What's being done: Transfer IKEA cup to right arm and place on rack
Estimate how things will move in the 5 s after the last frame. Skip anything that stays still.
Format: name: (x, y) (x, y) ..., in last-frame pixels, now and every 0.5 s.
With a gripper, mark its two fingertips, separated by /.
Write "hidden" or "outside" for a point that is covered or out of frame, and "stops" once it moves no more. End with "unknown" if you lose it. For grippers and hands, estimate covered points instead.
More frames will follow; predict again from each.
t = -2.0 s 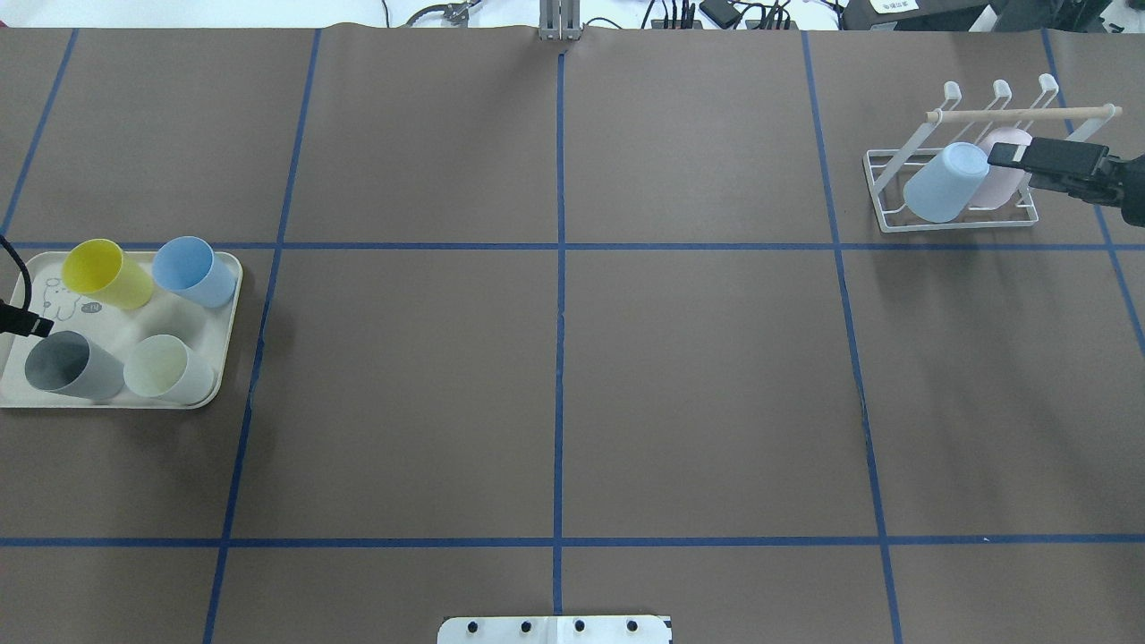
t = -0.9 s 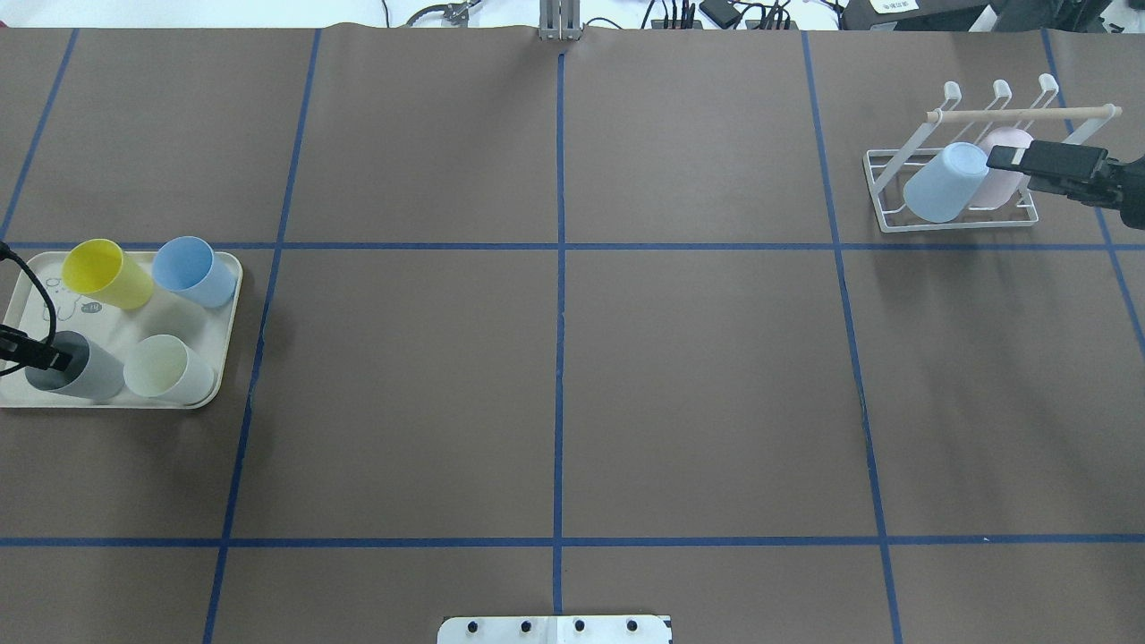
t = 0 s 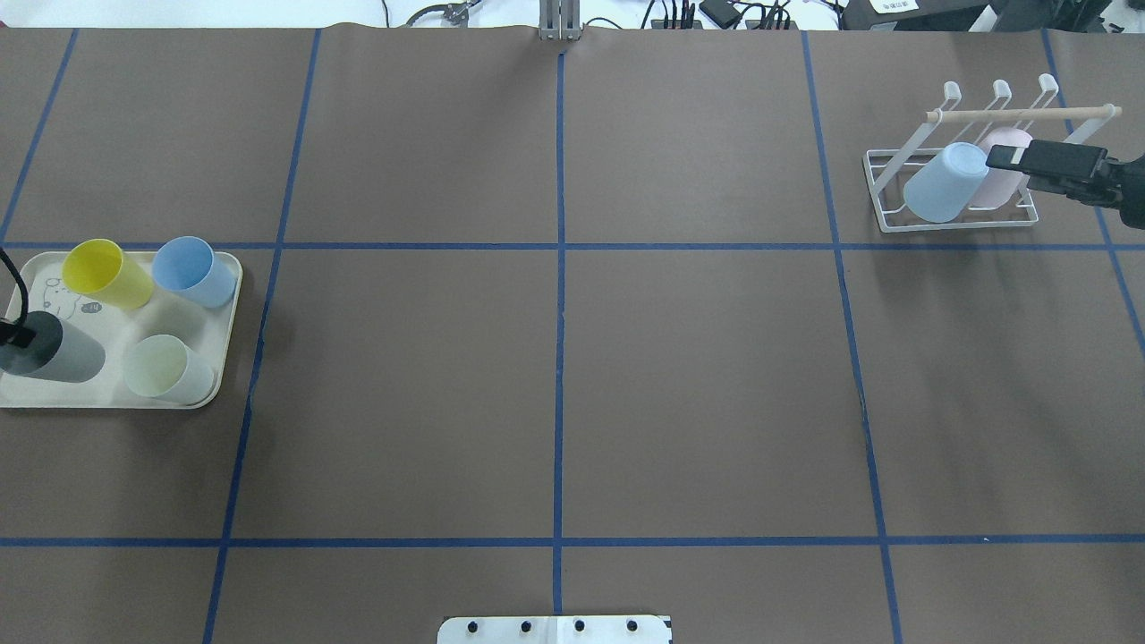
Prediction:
grey cup: (52, 349) (77, 283) (217, 250) (356, 214) (460, 161) (503, 107) (548, 106) (576, 122) (598, 139) (611, 151) (613, 152)
robot's left gripper: (34, 341)/(36, 342) (34, 270)/(36, 271) (155, 221)/(157, 221) (331, 220)/(333, 219) (434, 186)/(435, 185) (483, 143)/(483, 140) (525, 142)/(526, 139) (551, 160)/(551, 158) (573, 174)/(574, 172) (585, 189)/(586, 187) (587, 190)/(588, 188)
robot's right gripper: (989, 157)/(1028, 178) (989, 156)/(1027, 177) (962, 150)/(998, 174) (860, 135)/(886, 177) (745, 134)/(760, 200) (658, 113)/(653, 202) (641, 92)/(625, 189) (643, 81)/(622, 180) (643, 82)/(622, 180) (641, 83)/(620, 180) (634, 96)/(620, 167)

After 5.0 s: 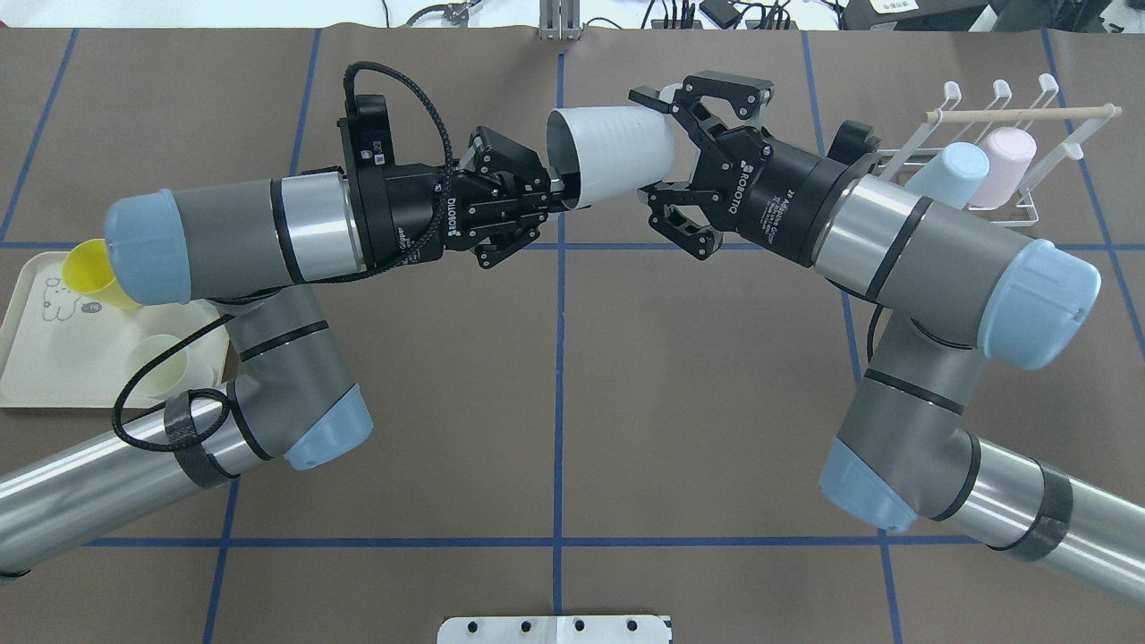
grey cup: (614, 152) (630, 152) (720, 150) (810, 149) (928, 145) (1041, 134) (1097, 122) (1103, 127) (1102, 132) stops
robot's left gripper: (587, 191)/(588, 188) (579, 211)/(588, 159) (552, 215)/(564, 147) (520, 209)/(533, 148) (511, 207)/(527, 150) stops
robot's right gripper: (634, 96)/(620, 166) (640, 96)/(625, 163) (671, 110)/(661, 171) (794, 102)/(792, 150) (954, 94)/(970, 124) (1063, 80)/(1101, 94) (1104, 71)/outside (1107, 78)/outside (1103, 83)/outside (1096, 84)/(1139, 94) (1093, 89)/(1135, 98)

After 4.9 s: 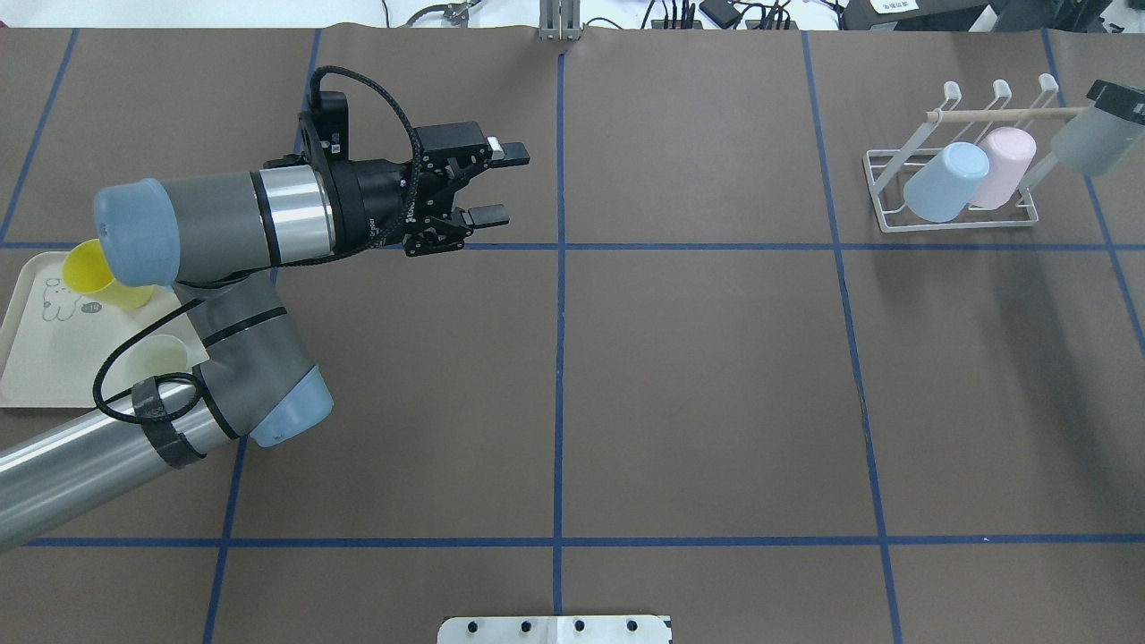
grey cup: (1097, 138) (1091, 139) (1078, 147) (1068, 156) (1054, 170) stops
robot's left gripper: (506, 211)/(524, 156) (506, 211)/(524, 156) (506, 211)/(524, 156) (506, 210)/(524, 155) (484, 179)/(508, 134) (365, 145)/(406, 133) (180, 114)/(227, 131) (50, 182)/(98, 206) (12, 226)/(66, 243) (29, 239)/(84, 254) (54, 259)/(103, 273)
robot's right gripper: (1094, 89)/(1136, 98) (1089, 90)/(1130, 99) (1071, 101)/(1112, 109) (1064, 109)/(1106, 117) (1048, 108)/(1107, 119) (1048, 94)/(1099, 110) (1034, 87)/(1072, 116) (1023, 96)/(1055, 131) stops

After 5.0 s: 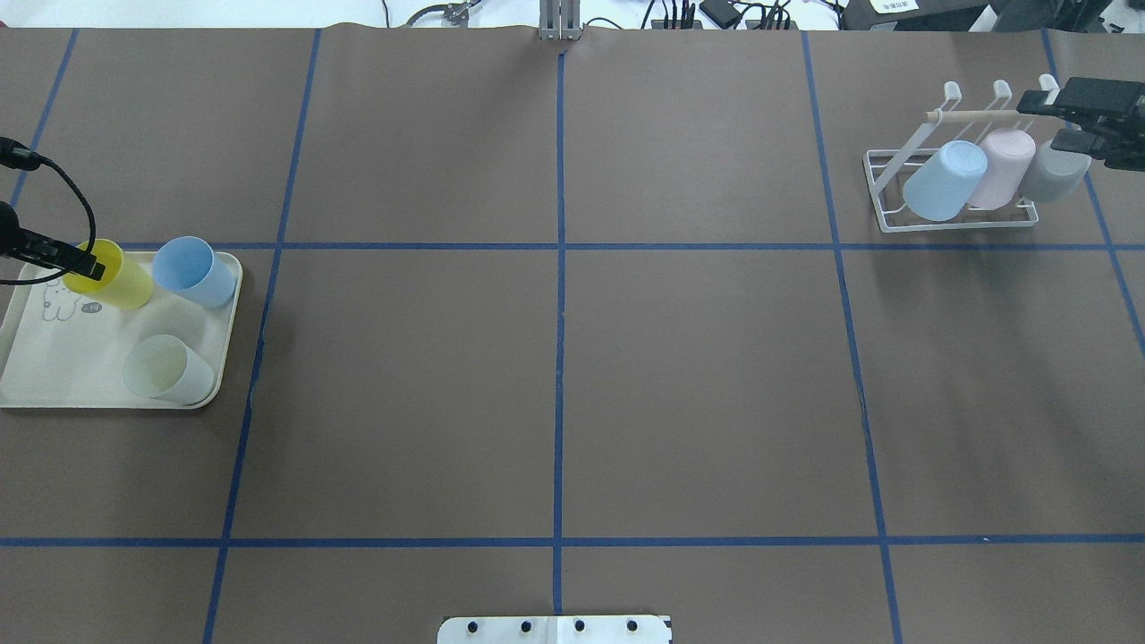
yellow cup: (107, 274) (106, 274) (96, 260) (73, 200) (136, 130) (286, 108) (405, 97) (471, 82) (501, 73) (531, 83) (559, 107)
robot's left gripper: (54, 259)/(103, 273) (83, 269)/(87, 270) (74, 262)/(76, 263) (44, 196)/(46, 196) (91, 122)/(93, 122) (273, 133)/(275, 132) (383, 123)/(384, 121) (445, 112)/(446, 110) (490, 103)/(491, 101) (506, 117)/(506, 115) (552, 148)/(552, 146)
robot's right gripper: (1020, 103)/(1052, 138) (1019, 103)/(1050, 137) (1016, 104)/(1047, 138) (1011, 102)/(1042, 136) (995, 95)/(1023, 134) (922, 88)/(946, 137) (798, 121)/(824, 170) (755, 118)/(769, 188) (729, 112)/(730, 195) (705, 114)/(686, 206) (691, 95)/(665, 190)

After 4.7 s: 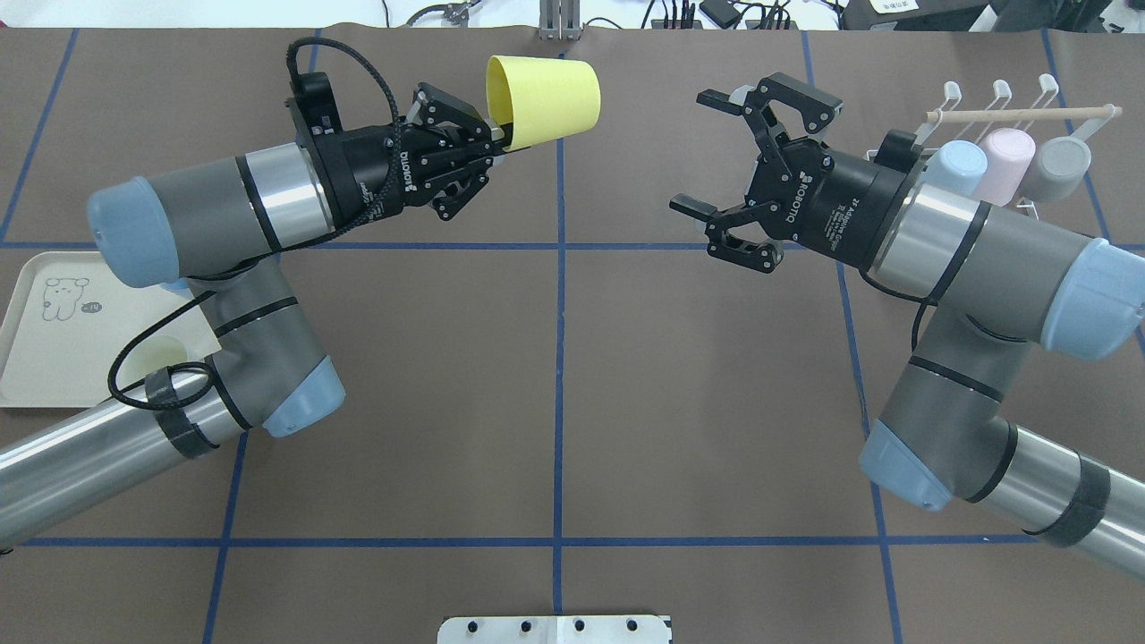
yellow cup: (544, 98) (573, 114) (602, 130) (625, 143) (640, 151) (653, 158) (656, 161) (658, 163) (669, 161) (754, 125) (842, 88)
robot's left gripper: (525, 134)/(525, 131) (567, 152)/(567, 150) (590, 165)/(590, 162) (603, 175)/(603, 173) (618, 183)/(618, 181) (628, 192)/(629, 189) (631, 194)/(631, 192) (638, 194)/(640, 188) (628, 215)/(643, 145) (601, 210)/(616, 133) (582, 210)/(596, 134)
robot's right gripper: (700, 101)/(676, 196) (685, 97)/(659, 192) (683, 98)/(657, 193) (683, 100)/(657, 194) (682, 101)/(657, 195) (681, 103)/(656, 197) (680, 104)/(655, 196) (669, 117)/(653, 183) (680, 116)/(664, 182) (774, 87)/(760, 151) (867, 38)/(869, 90)

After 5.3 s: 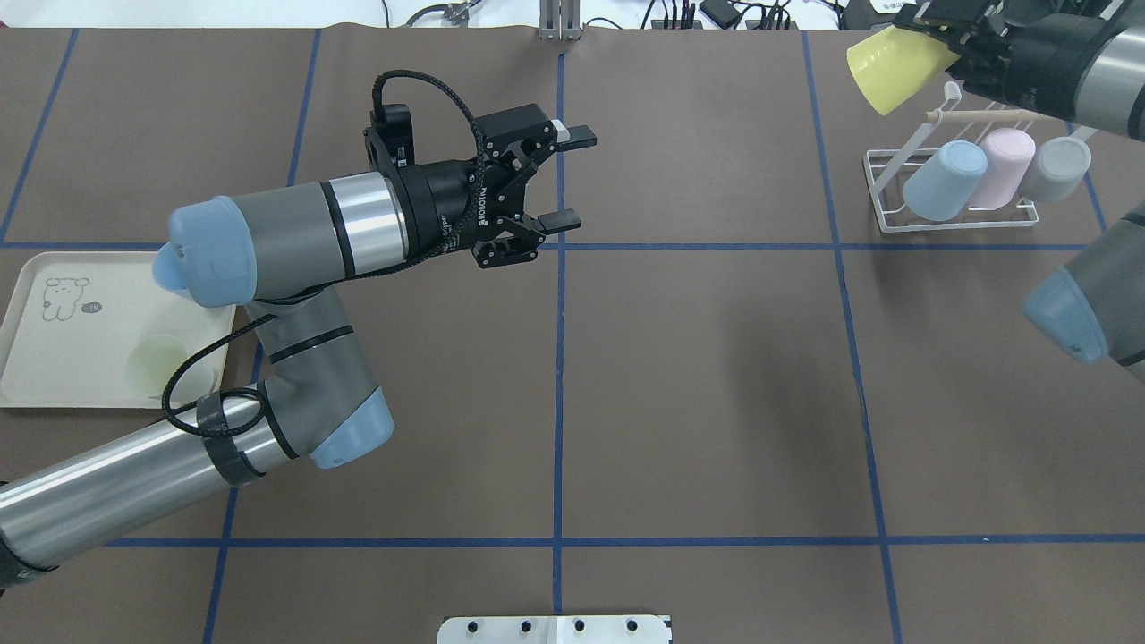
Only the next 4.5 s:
yellow cup: (898, 64) (942, 50) (972, 50) (984, 63) (983, 67) (980, 69) (973, 78) (965, 90) (954, 100) (937, 115)
robot's left gripper: (576, 214)/(590, 139) (575, 217)/(589, 144) (573, 219)/(587, 146) (573, 218)/(586, 145) (573, 216)/(586, 142) (573, 214)/(585, 140) (573, 215)/(585, 141) (572, 216)/(585, 142) (573, 216)/(585, 143) (542, 217)/(565, 155)
robot's right gripper: (899, 18)/(922, 52) (932, 14)/(974, 23) (955, 22)/(1002, 22) (966, 39)/(1012, 39) (965, 43)/(1011, 43) (961, 47)/(1007, 47) (952, 58)/(997, 58) (945, 69)/(990, 68) (936, 76)/(981, 75) (922, 68)/(985, 66)

